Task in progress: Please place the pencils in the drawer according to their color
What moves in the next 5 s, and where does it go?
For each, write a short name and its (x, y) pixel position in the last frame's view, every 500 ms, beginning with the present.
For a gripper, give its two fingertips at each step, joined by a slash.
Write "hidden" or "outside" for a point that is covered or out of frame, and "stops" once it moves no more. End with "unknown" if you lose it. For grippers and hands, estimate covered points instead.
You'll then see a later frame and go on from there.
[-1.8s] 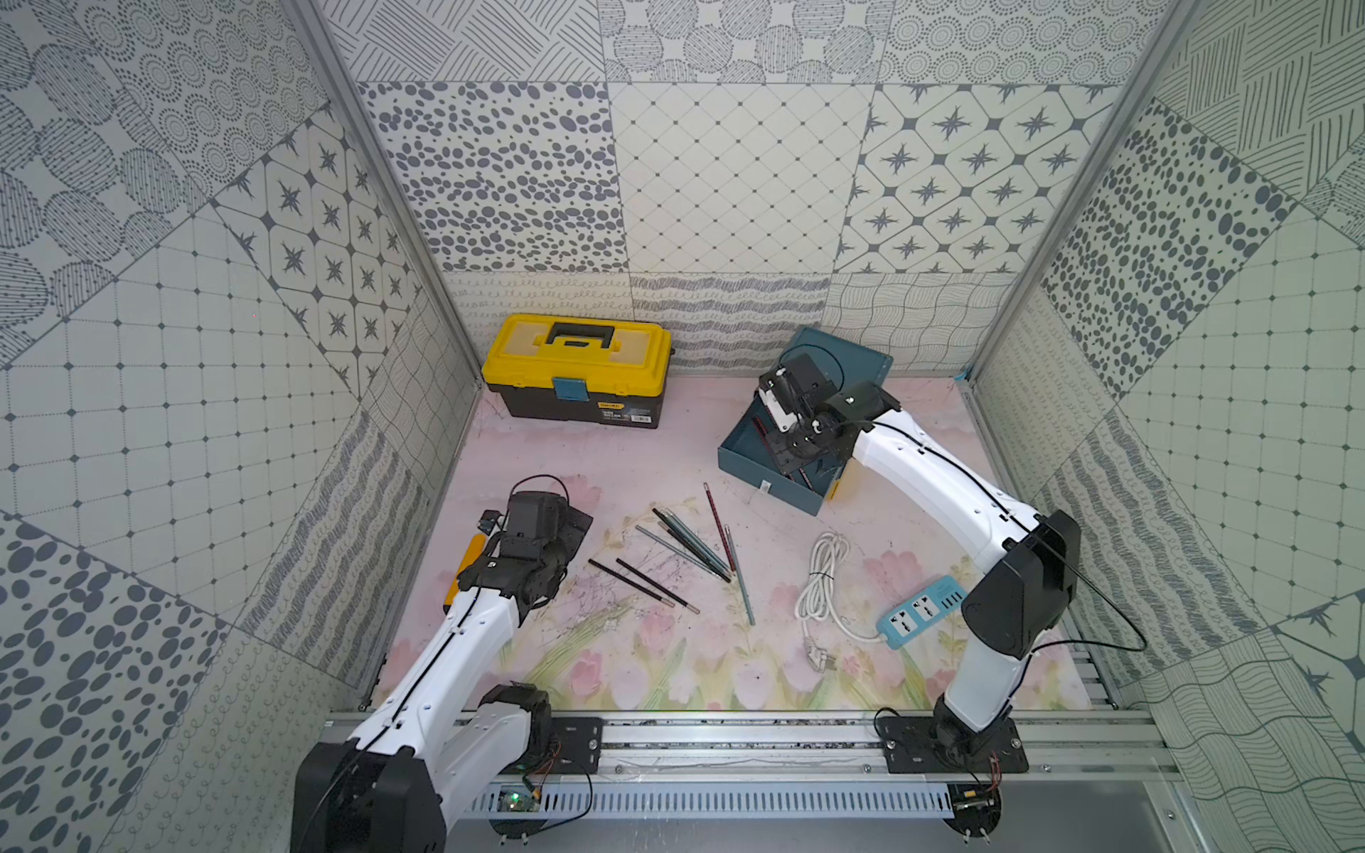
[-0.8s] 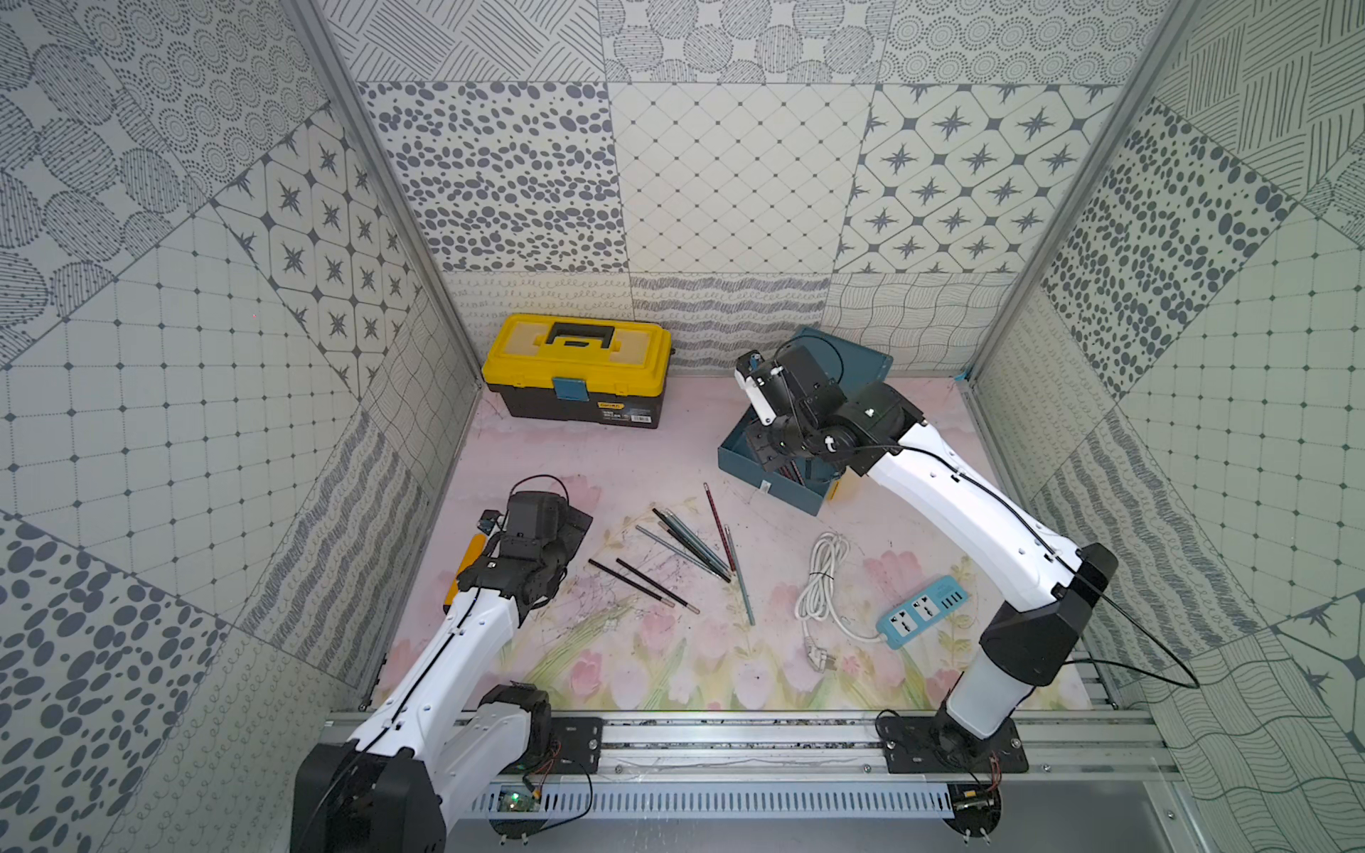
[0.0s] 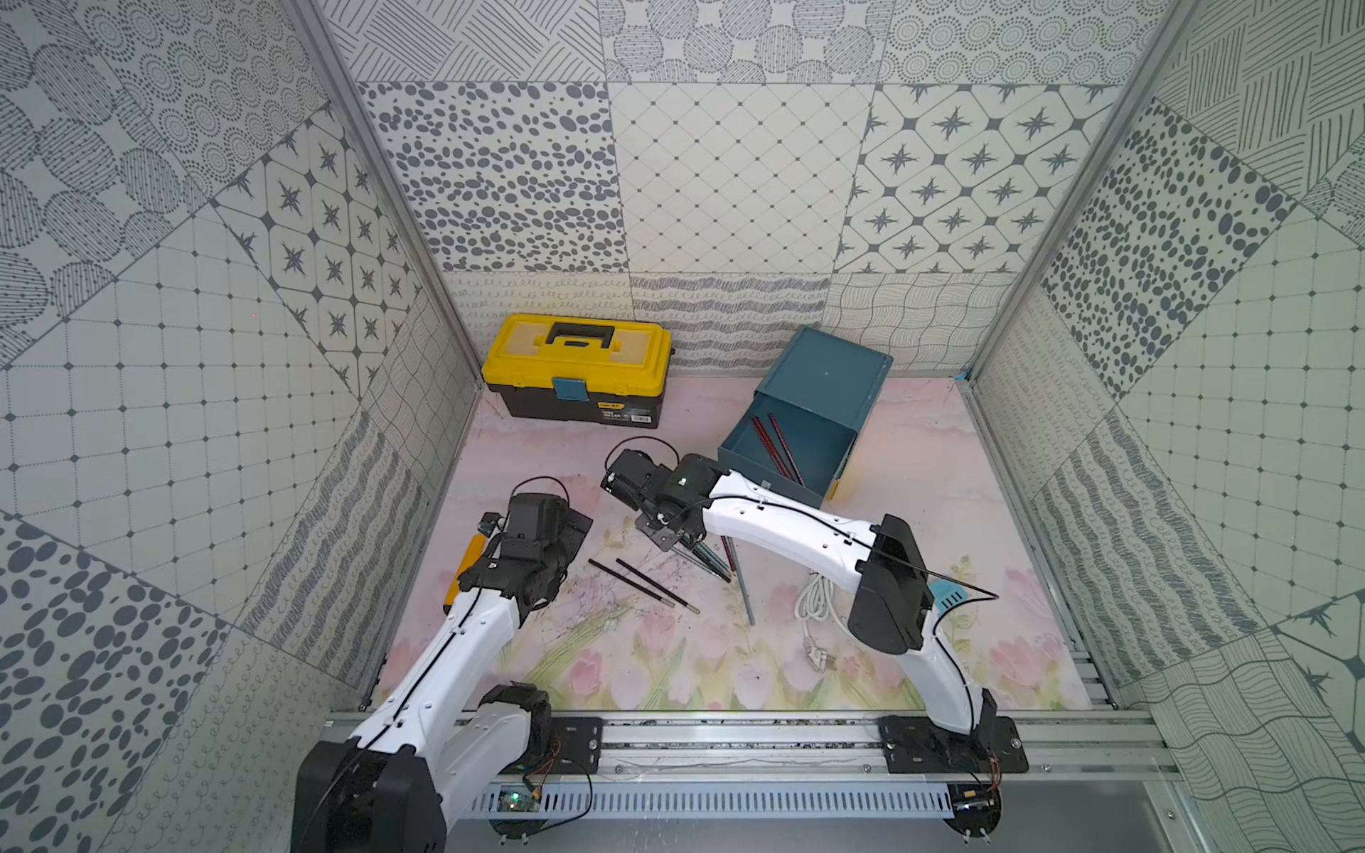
red pencil: (719, 527) (719, 527) (719, 527) (719, 527) (719, 527) (719, 527) (719, 527) (719, 527) (715, 527) (706, 515) (687, 476)
right gripper: (655, 546)/(672, 537) (682, 542)/(700, 535) (699, 552)/(716, 544) (710, 559)/(727, 550) (714, 559)/(731, 550) (717, 557)/(734, 548) (721, 552)/(733, 546) (723, 548)/(730, 546) (722, 549)/(728, 546) (714, 540)/(720, 536) (699, 507)/(706, 503)

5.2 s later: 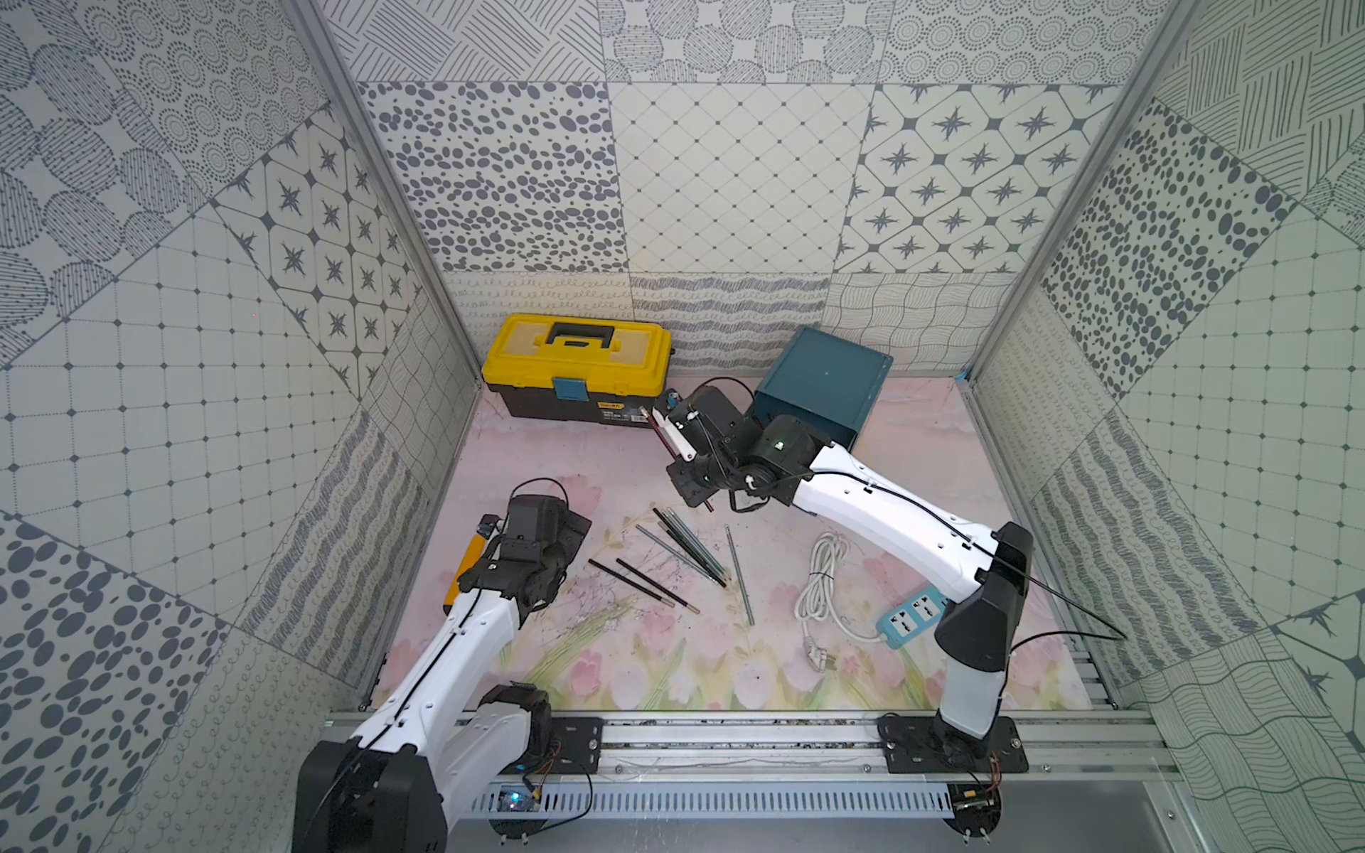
red pencil: (680, 458) (747, 397) (789, 422) (787, 439) (782, 446) (778, 448) (778, 448) (779, 447) (780, 444) (791, 432) (800, 422)
red pencil: hidden (770, 450) (770, 450) (770, 450) (770, 450) (770, 450) (770, 450) (771, 449) (774, 446) (784, 435) (793, 424)
teal drawer: (785, 452) (785, 452) (785, 452) (785, 452) (785, 452) (785, 452) (785, 452) (786, 451) (788, 449) (797, 438) (806, 426)
left gripper: (567, 531)/(584, 546) (567, 531)/(584, 546) (567, 531)/(584, 546) (567, 531)/(584, 546) (571, 523)/(587, 540) (605, 505)/(616, 528) (682, 477)/(684, 511) (727, 475)/(722, 510) (737, 472)/(731, 506) (750, 453)/(744, 486) (762, 431)/(756, 461)
right gripper: (695, 493)/(702, 488) (759, 435)/(768, 431) (800, 446)/(806, 441) (796, 461)/(803, 457) (793, 466)/(804, 461) (797, 465)/(809, 469) (810, 461)/(816, 491) (809, 491)/(817, 523) (802, 485)/(807, 519) (810, 463)/(813, 496) (821, 439)/(823, 471)

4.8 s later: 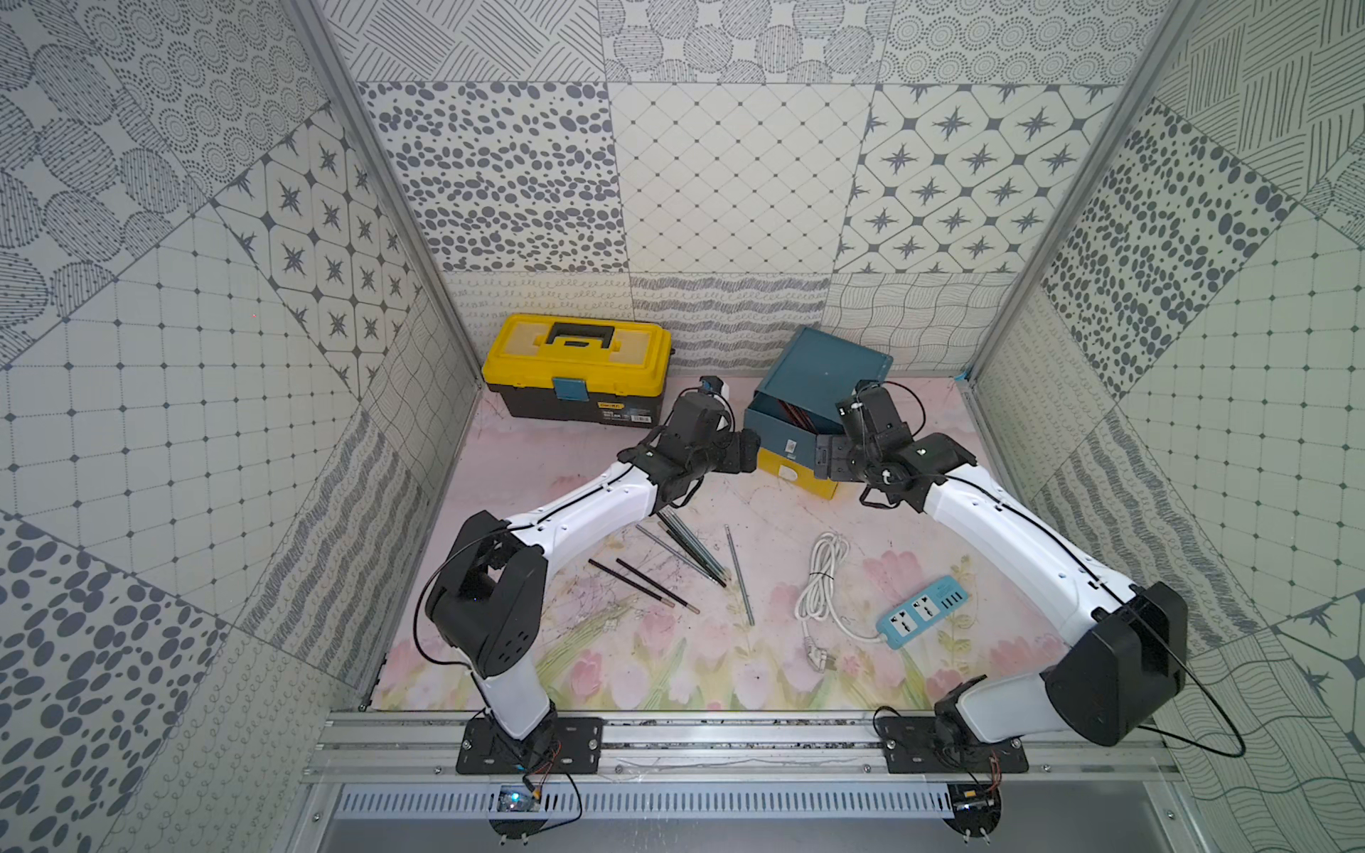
left gripper: (759, 437)/(753, 469) (768, 418)/(764, 446) (772, 412)/(768, 439) (772, 409)/(770, 437) (768, 407)/(768, 437) (742, 435)/(747, 458) (764, 451)/(764, 469) (785, 451)/(781, 464) (793, 450)/(790, 459) (793, 450)/(791, 458) (783, 467)/(781, 476)

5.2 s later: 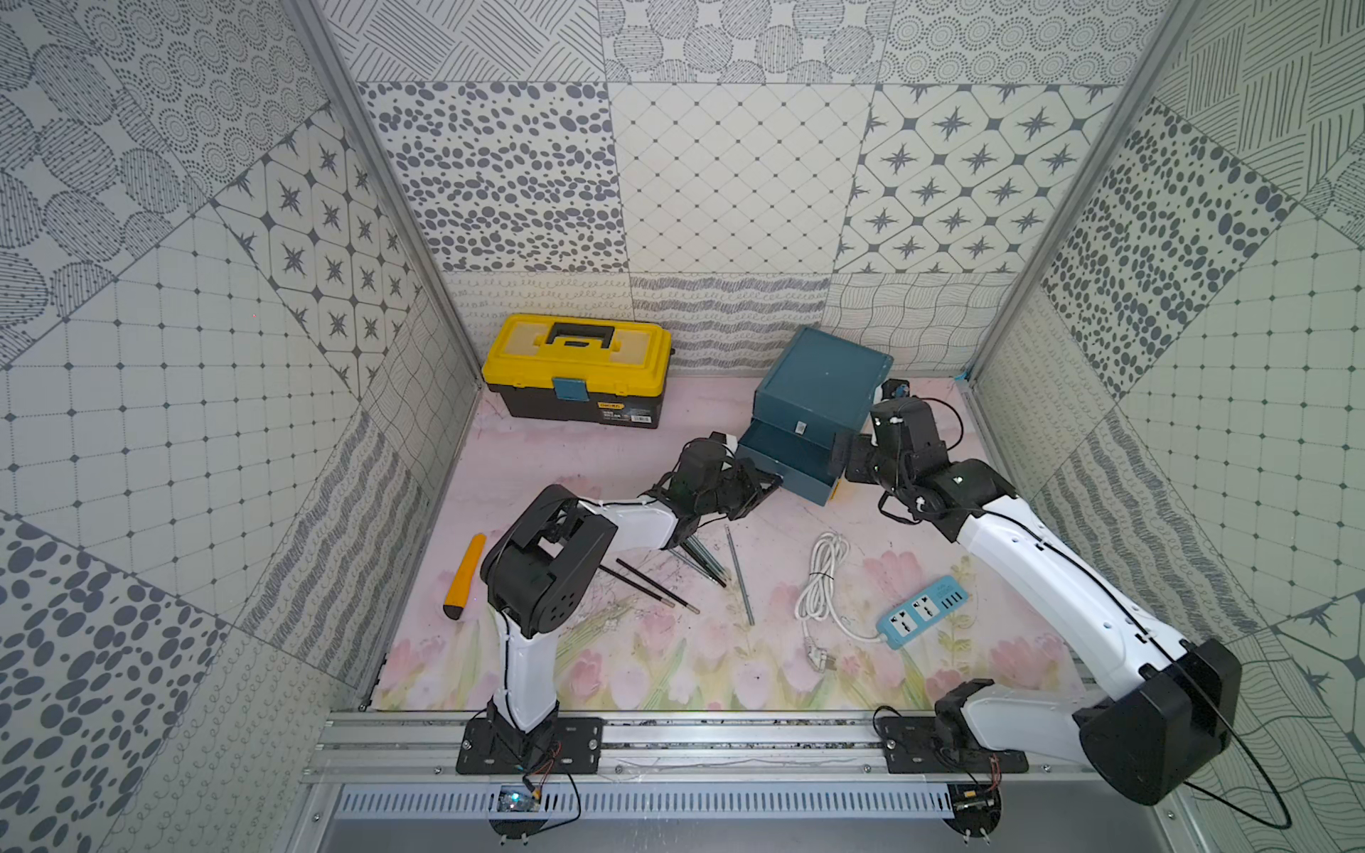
left gripper: (778, 476)/(776, 484) (767, 494)/(763, 502) (757, 498)/(754, 509) (742, 495)/(740, 512) (698, 504)/(697, 522) (665, 517)/(662, 535) (656, 520)/(651, 537) stops
right gripper: (838, 441)/(838, 476) (828, 451)/(830, 485) (814, 465)/(817, 499) (791, 486)/(798, 520) (736, 557)/(751, 572) (730, 582)/(749, 586) (733, 589)/(752, 588) (734, 593)/(753, 591) (734, 595)/(751, 591) (740, 592)/(751, 589) (742, 587)/(751, 585)

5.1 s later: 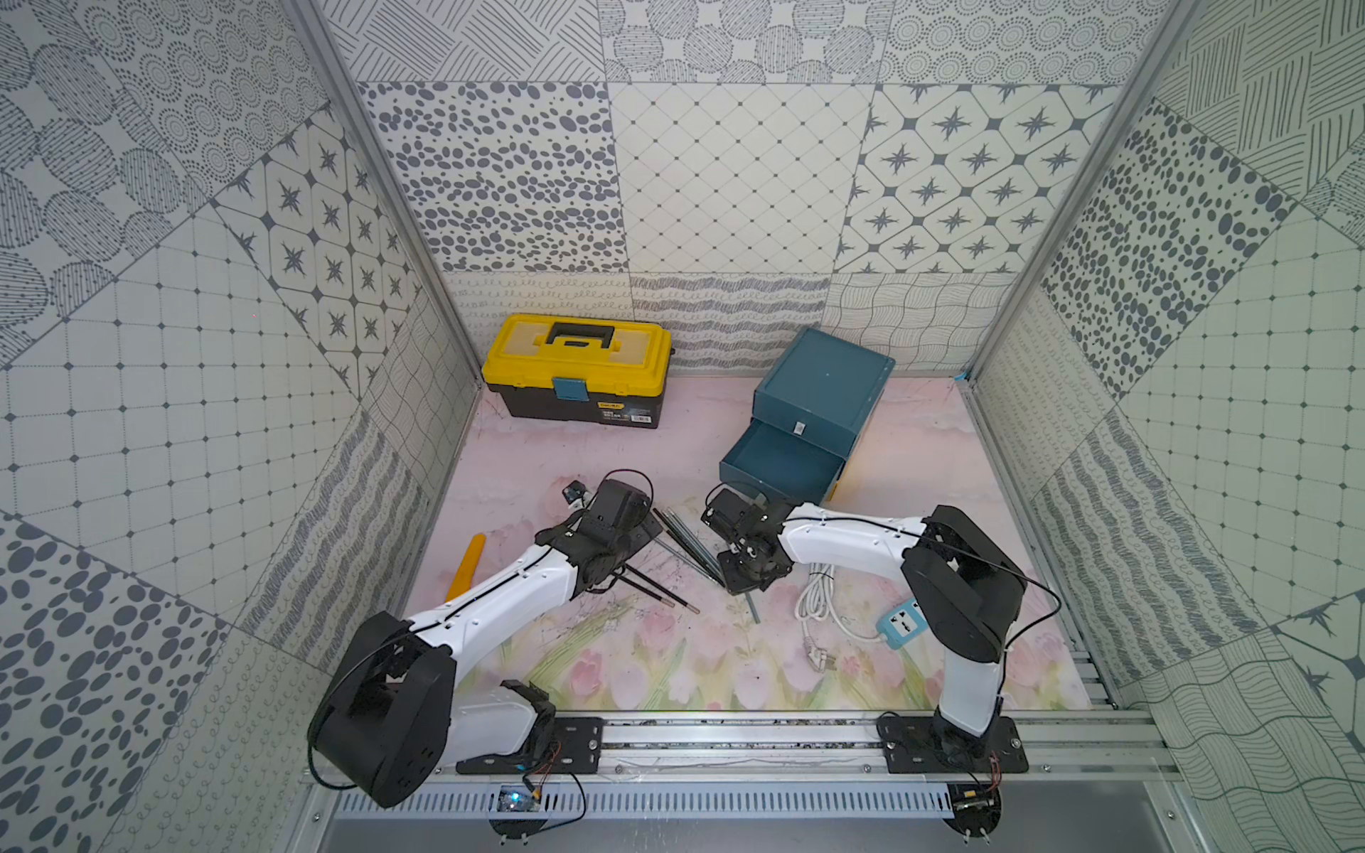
light blue pencil: (740, 572) (734, 557) (721, 508) (769, 454) (782, 451) (783, 458) (781, 464) (773, 469) stops
left gripper: (655, 520)/(651, 537) (655, 520)/(651, 537) (648, 525)/(644, 542) (648, 525)/(644, 542) (648, 525)/(644, 542) (648, 525)/(644, 542) (648, 525)/(644, 542) (648, 525)/(644, 542) (647, 525)/(643, 542) (638, 530)/(634, 547) (623, 540)/(618, 557)
right gripper: (742, 586)/(751, 584) (738, 574)/(747, 572) (727, 533)/(736, 529) (777, 478)/(786, 474) (790, 473)/(799, 468) (791, 480)/(800, 475) (790, 487)/(800, 482) (784, 493)/(797, 487) (768, 498)/(786, 489) (733, 520)/(750, 511) (685, 559)/(702, 548)

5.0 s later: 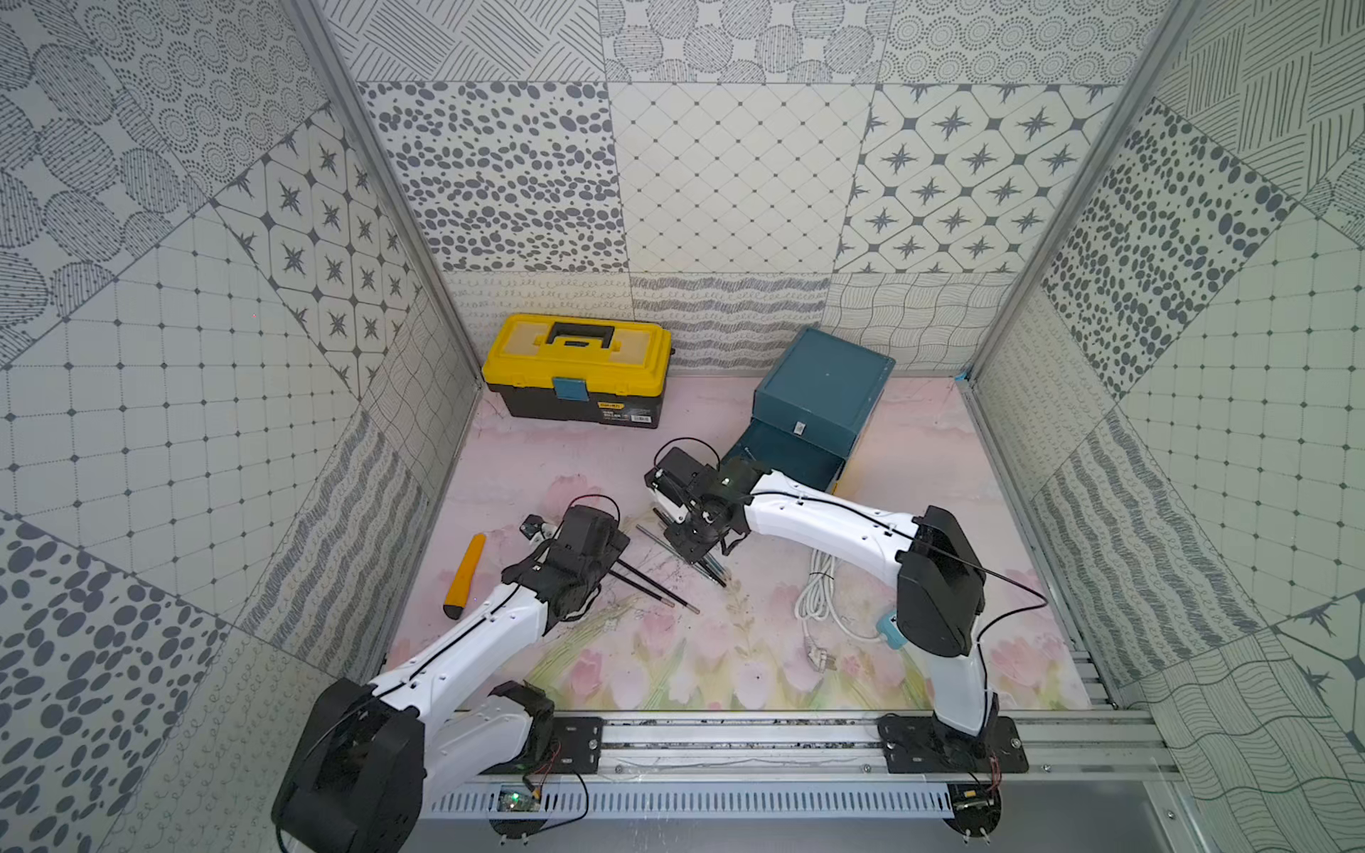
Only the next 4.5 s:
light blue pencil: (674, 550) (674, 550) (674, 550) (675, 553) (676, 559) (677, 561) (678, 564) (680, 557) (705, 507) (752, 460)
right gripper: (685, 559)/(702, 548) (679, 568)/(696, 557) (676, 573)/(693, 562) (678, 573)/(692, 564) (682, 572)/(689, 567) (683, 574)/(690, 570) (684, 576)/(690, 572) (688, 571)/(694, 567) (713, 525)/(719, 520) (761, 480)/(767, 476)

